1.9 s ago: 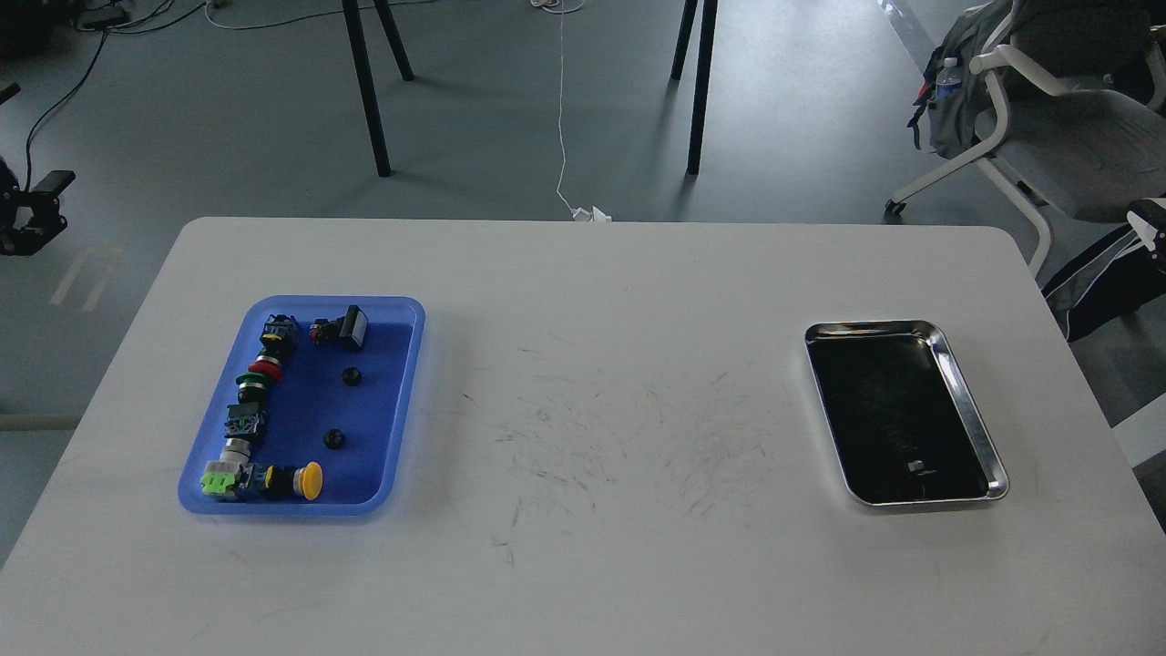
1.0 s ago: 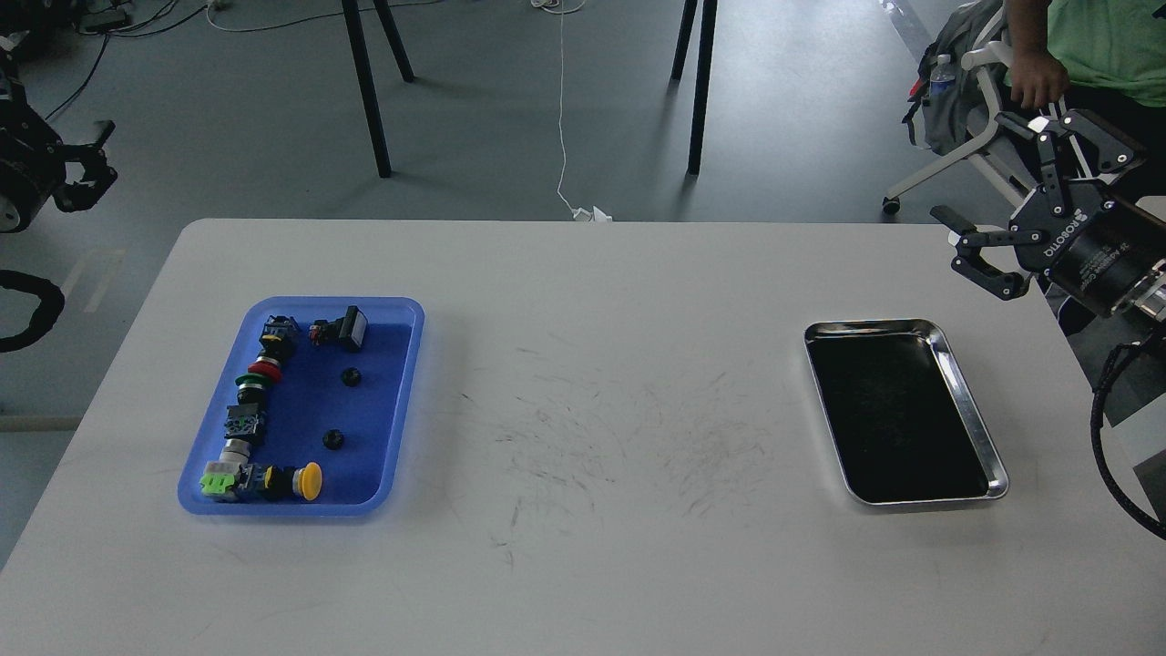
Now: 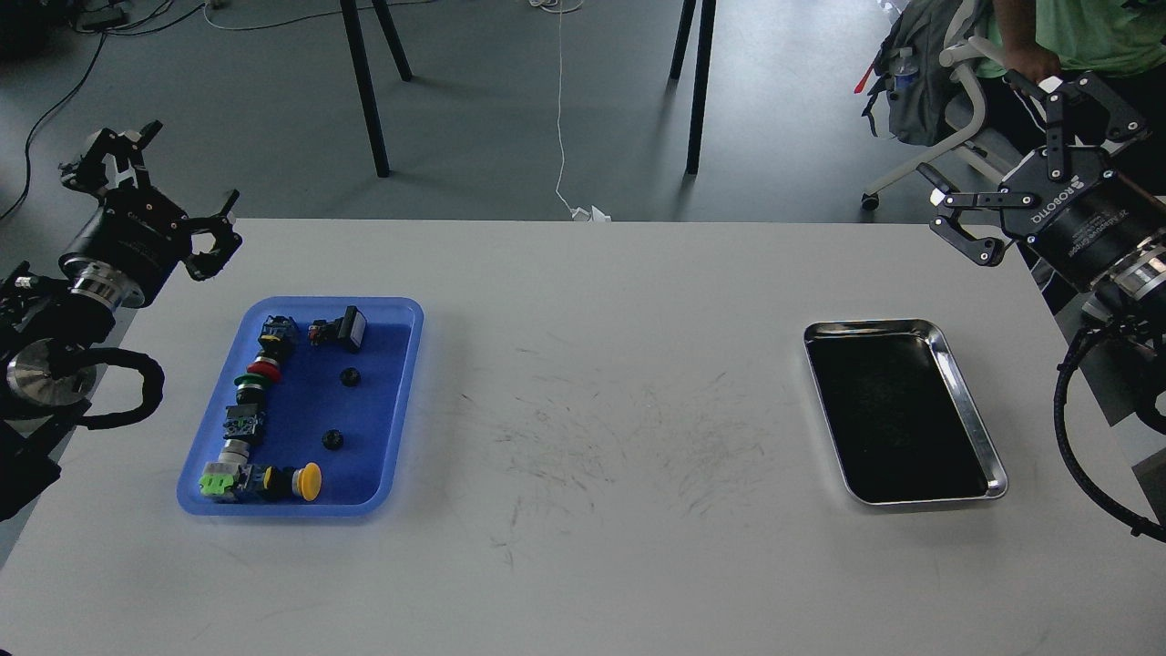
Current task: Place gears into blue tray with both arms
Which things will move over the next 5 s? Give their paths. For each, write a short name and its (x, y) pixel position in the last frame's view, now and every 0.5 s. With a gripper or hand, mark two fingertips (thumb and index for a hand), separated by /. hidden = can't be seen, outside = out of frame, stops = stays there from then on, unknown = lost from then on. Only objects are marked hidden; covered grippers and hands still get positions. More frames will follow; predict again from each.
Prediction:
person's hand: (1057, 71)/(1044, 84) (1075, 78)/(1060, 89) (1088, 82)/(1071, 93) (1077, 84)/(1061, 99) (1061, 77)/(1046, 93) (1065, 85)/(1049, 103) (1099, 122)/(1084, 140) (1121, 151)/(1107, 170) (1113, 157)/(1099, 177) (1097, 139)/(1082, 158) (1081, 111)/(1066, 129)
robot's left gripper: (161, 133)/(234, 194) (167, 126)/(238, 188) (163, 85)/(239, 151) (305, 82)/(370, 146) (269, 95)/(332, 160) (236, 96)/(302, 160) (162, 75)/(235, 141) (122, 86)/(199, 148) (121, 89)/(172, 163) (2, 53)/(88, 123) outside/(43, 143)
robot's right gripper: (1010, 76)/(927, 161) (993, 82)/(911, 166) (991, 77)/(906, 160) (996, 103)/(914, 179) (1009, 117)/(929, 189) (1006, 122)/(926, 194) (1006, 131)/(927, 202) (1001, 143)/(924, 213) (999, 153)/(923, 223) (994, 178)/(921, 245) (989, 183)/(917, 250)

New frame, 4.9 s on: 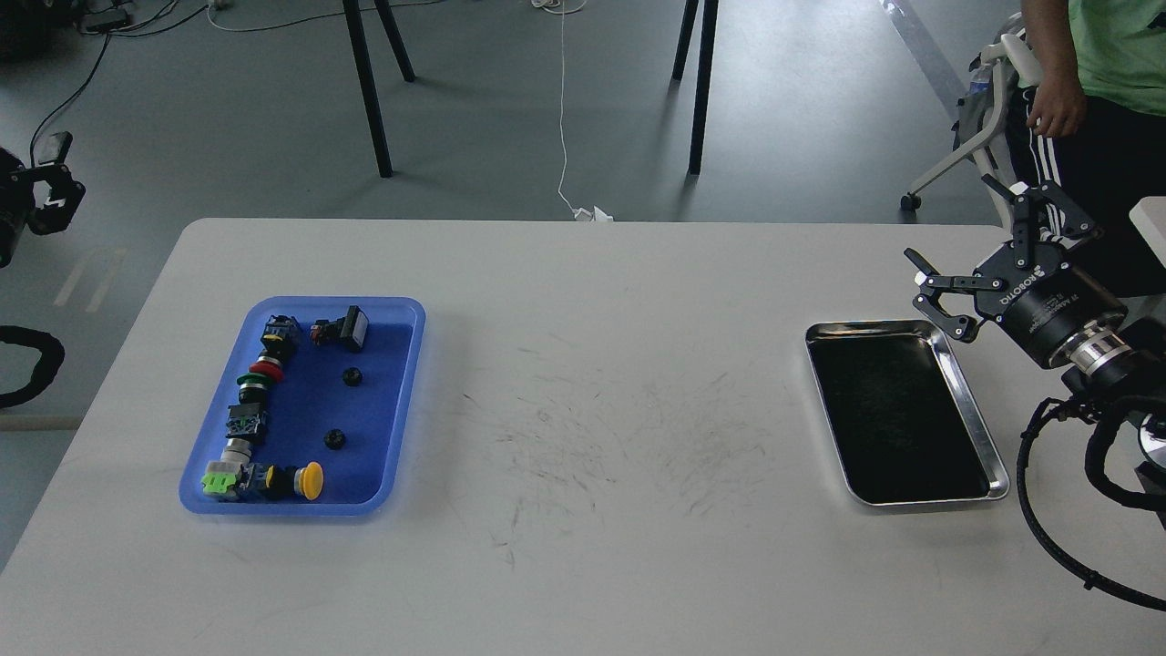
person's hand: (1084, 117)/(1069, 135) (1064, 84)/(1049, 102) (1058, 72)/(1043, 89) stops
robot's left gripper: outside/(51, 137) (62, 121)/(110, 191) (57, 59)/(70, 133) (102, 103)/(123, 174) (234, 143)/(200, 188) (277, 74)/(243, 113) (331, 239)/(280, 239) (343, 274)/(289, 246) (322, 227)/(265, 206) (359, 323)/(311, 281) (380, 370)/(340, 328)
robot's right gripper: (989, 182)/(916, 249) (988, 184)/(916, 251) (979, 191)/(909, 257) (978, 196)/(908, 262) (980, 205)/(910, 271) (978, 210)/(909, 275) (980, 211)/(912, 277) (982, 211)/(914, 277) (979, 214)/(911, 279) (982, 208)/(914, 274) (989, 202)/(919, 268)

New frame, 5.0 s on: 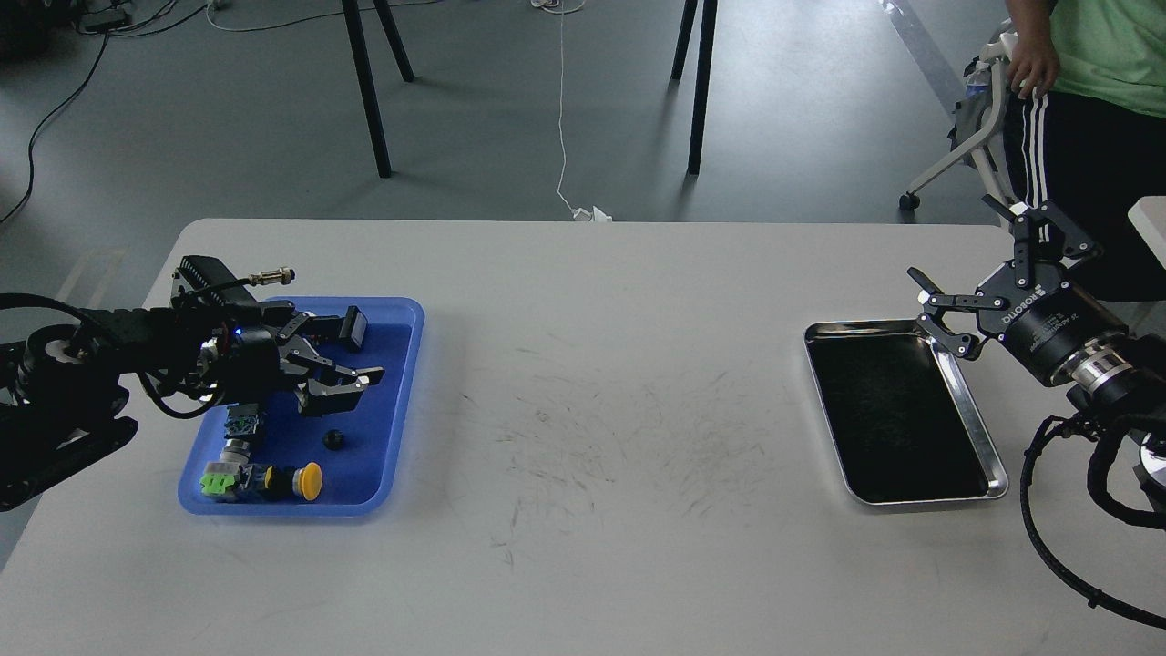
small black gear: (350, 377) (350, 377) (350, 377) (350, 377) (350, 377) (350, 377) (350, 377) (348, 351) (393, 295) (551, 333) (660, 392)
robot's left gripper: (381, 371)/(341, 328) (366, 386)/(329, 350) (365, 389)/(331, 359) (371, 387)/(342, 360) (377, 388)/(352, 364) (368, 389)/(349, 371) (364, 383)/(353, 373) (349, 368)/(343, 364) (410, 286)/(404, 280) (603, 340)/(599, 333) (687, 418)/(682, 410)

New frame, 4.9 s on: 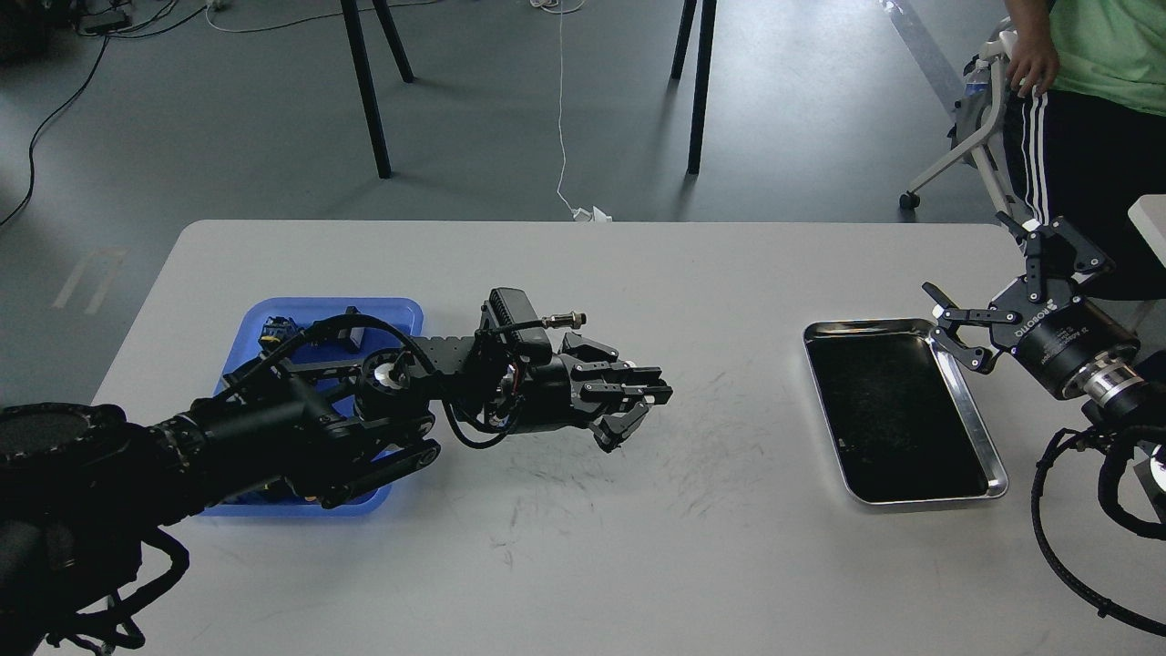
small black gear: (661, 390) (654, 404) (646, 419) stops
robot's left gripper: (675, 401)/(670, 393) (659, 412)/(653, 405) (646, 427)/(639, 419) (677, 420)/(654, 397) (730, 307)/(697, 285) (498, 77)/(454, 85) outside/(241, 36) (132, 7)/(101, 61) (115, 45)/(110, 111) (115, 34)/(152, 110) (161, 41)/(204, 116)
robot's right gripper: (1003, 218)/(934, 282) (1008, 187)/(935, 250) (981, 190)/(910, 250) (982, 188)/(912, 250) (988, 168)/(918, 233) (894, 210)/(864, 285) (858, 180)/(859, 256) (792, 208)/(820, 266) (721, 213)/(757, 261) (660, 223)/(694, 249) (650, 275)/(691, 283)

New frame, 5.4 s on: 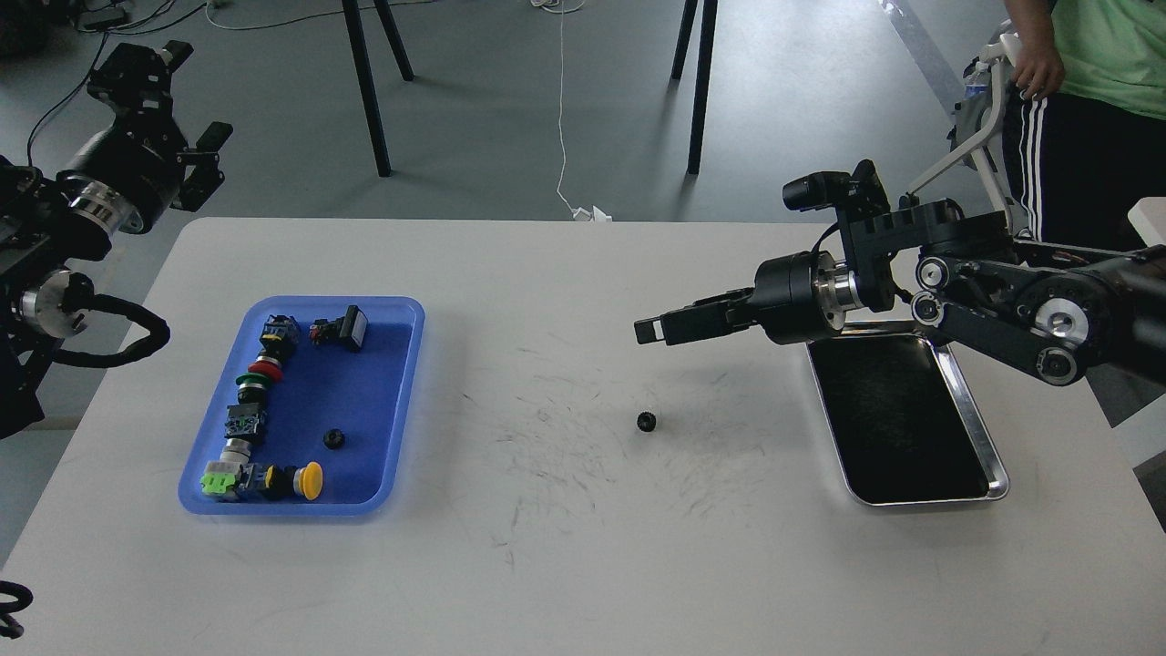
robot's left gripper: (183, 50)/(224, 124) (187, 56)/(227, 130) (195, 65)/(237, 137) (199, 68)/(241, 139) (195, 65)/(238, 137) (190, 69)/(233, 140) (190, 75)/(233, 146) (189, 82)/(231, 152) (190, 88)/(231, 158) stops
robot's right gripper: (640, 339)/(685, 323) (635, 387)/(677, 354) (654, 421)/(691, 374) (639, 445)/(673, 395) (639, 448)/(667, 406) (640, 450)/(663, 413) (625, 444)/(647, 408) (627, 437)/(646, 404) (635, 437)/(649, 410) stops

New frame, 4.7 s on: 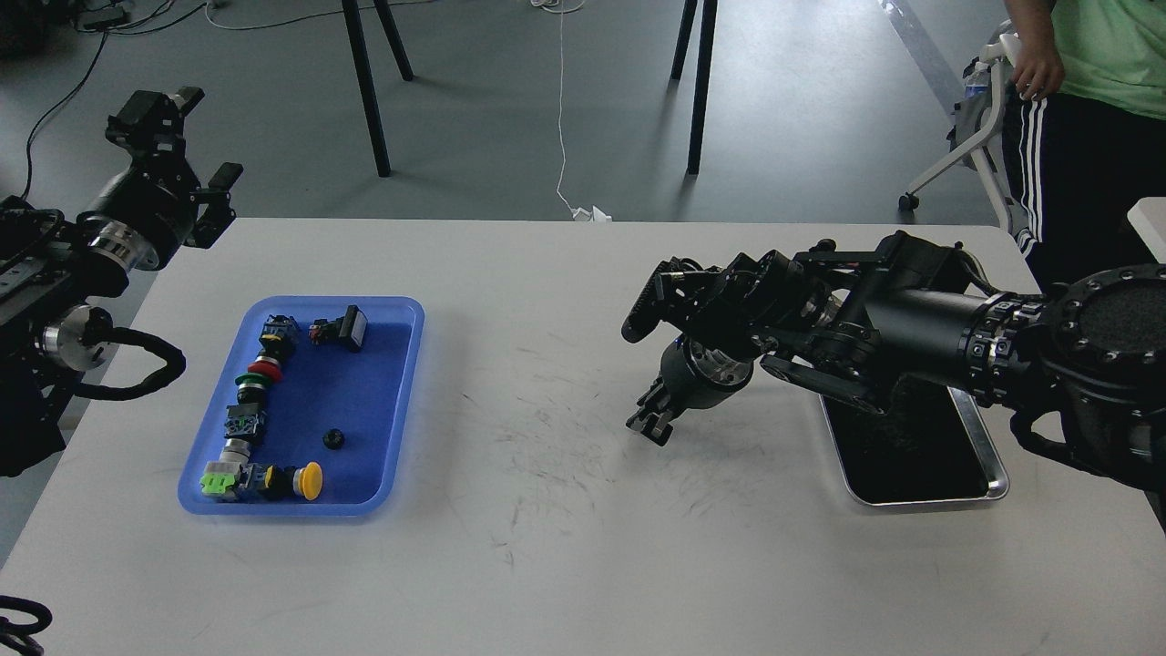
small black gear: (645, 421) (645, 421) (645, 421) (645, 421) (647, 422) (665, 392) (736, 338) (827, 352) (918, 366) (916, 364) (891, 358)
robot's left gripper: (191, 95)/(232, 164) (190, 98)/(231, 167) (190, 99)/(230, 168) (185, 106)/(225, 174) (190, 107)/(230, 175) (191, 109)/(231, 177) (192, 117)/(230, 184) (203, 126)/(240, 192) (206, 140)/(243, 205) stops
robot's right gripper: (638, 430)/(647, 412) (635, 435)/(646, 413) (632, 438)/(645, 413) (642, 440)/(655, 415) (644, 437)/(650, 423) (652, 421)/(653, 420) (751, 329)/(752, 328) (870, 337)/(872, 335) (922, 377)/(926, 374) (898, 384)/(918, 368) (881, 378)/(912, 356)

